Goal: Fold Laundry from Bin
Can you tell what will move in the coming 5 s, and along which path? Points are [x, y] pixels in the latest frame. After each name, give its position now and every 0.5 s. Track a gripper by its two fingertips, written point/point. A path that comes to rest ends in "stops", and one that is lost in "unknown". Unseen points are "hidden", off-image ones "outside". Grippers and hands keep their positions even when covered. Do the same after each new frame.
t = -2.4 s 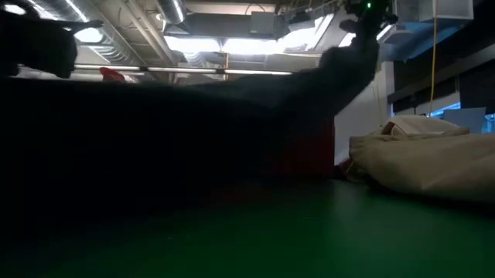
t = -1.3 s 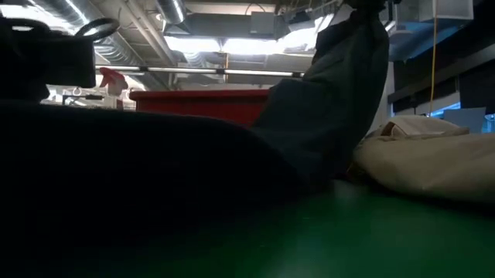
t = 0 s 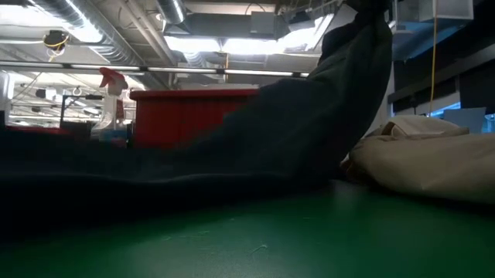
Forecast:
dark blue jeans: [213, 151] [223, 146] [230, 142] [221, 139] [212, 136] [214, 138] [222, 144] [230, 149] [235, 151] [239, 154] [238, 149]
right gripper: [367, 23]/[375, 23] [368, 23]/[376, 23] [369, 23]/[377, 23] [370, 20]/[378, 20] [371, 18]/[379, 18] [383, 21]/[391, 21] [402, 28]/[410, 28] [422, 36]/[429, 36] [425, 38]/[433, 38] outside outside

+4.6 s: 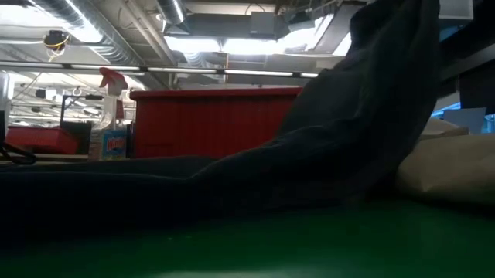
dark blue jeans: [240, 154] [238, 147] [236, 140] [219, 132] [197, 124] [186, 134] [170, 143] [172, 145] [178, 154] [178, 154] [146, 172]
right gripper: outside outside outside outside outside outside outside outside outside [85, 97]/[166, 93] [143, 149]/[174, 148]

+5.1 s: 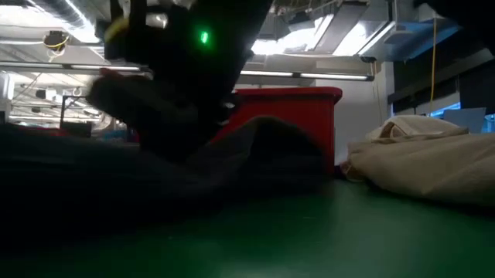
dark blue jeans: [135, 178] [106, 155] [107, 141] [108, 139] [106, 137] [103, 134] [100, 132] [95, 137] [90, 142] [73, 143] [67, 143]
right gripper: [162, 166]/[176, 166] [169, 137]/[183, 137] outside outside outside outside outside outside [85, 185]/[116, 208] [36, 213]/[57, 233] [23, 217]/[43, 236]

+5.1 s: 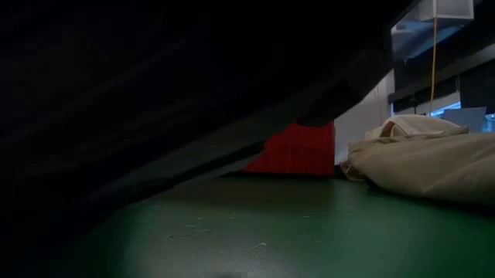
dark blue jeans: [66, 143] [66, 143] [77, 131] [81, 140] [84, 149] [87, 155] [114, 164] [178, 178] stops
left gripper: outside outside outside outside outside outside [55, 110]/[67, 110] [116, 116]/[128, 116] [158, 74]/[163, 66] [171, 78]/[171, 60] [165, 85]/[154, 70]
right gripper: [23, 216]/[43, 236] [19, 216]/[39, 236] outside outside [70, 116]/[101, 116] [109, 118]/[131, 122] [166, 121]/[180, 127] [232, 124]/[244, 127] [268, 74]/[274, 78] [262, 99]/[266, 103] [252, 81]/[260, 88]

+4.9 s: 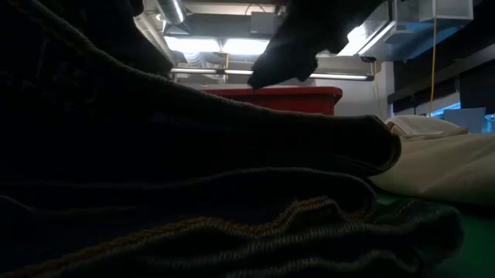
dark blue jeans: [178, 178] [178, 178] [178, 181] [182, 181] [186, 180] [186, 175] [186, 170] [182, 165] [162, 162] [168, 147] [174, 131]
left gripper: [170, 81]/[173, 66] [143, 100]/[77, 85] [131, 147]/[39, 154] [136, 155]/[39, 167] [138, 162]/[38, 178] [135, 162]/[34, 178] [131, 162]/[31, 178] [123, 161]/[35, 175] [101, 154]/[54, 162] outside outside
right gripper: [248, 82]/[255, 88] [267, 79]/[277, 88] [263, 141]/[360, 220] [274, 146]/[405, 242] [283, 149]/[438, 256] [287, 140]/[426, 244] [290, 131]/[414, 232] [289, 126]/[385, 221] [298, 139]/[360, 166] [290, 98]/[327, 118] [282, 58]/[294, 69]

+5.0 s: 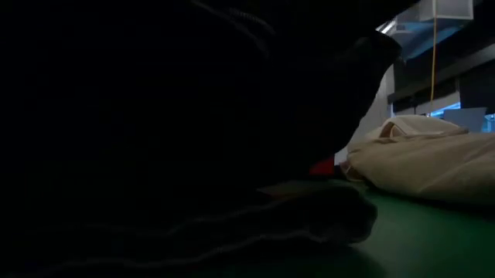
dark blue jeans: [174, 131] [178, 131] [178, 131] [178, 131] [180, 132] [191, 135] [196, 135] [210, 148] [210, 151] [209, 140] [209, 112]
right gripper: [282, 58]/[294, 69] [286, 66]/[298, 77] [286, 66]/[298, 77] [286, 64]/[298, 75] [288, 56]/[300, 68] [302, 52]/[314, 63] [321, 22]/[336, 33] outside outside [340, 116]/[356, 127] outside

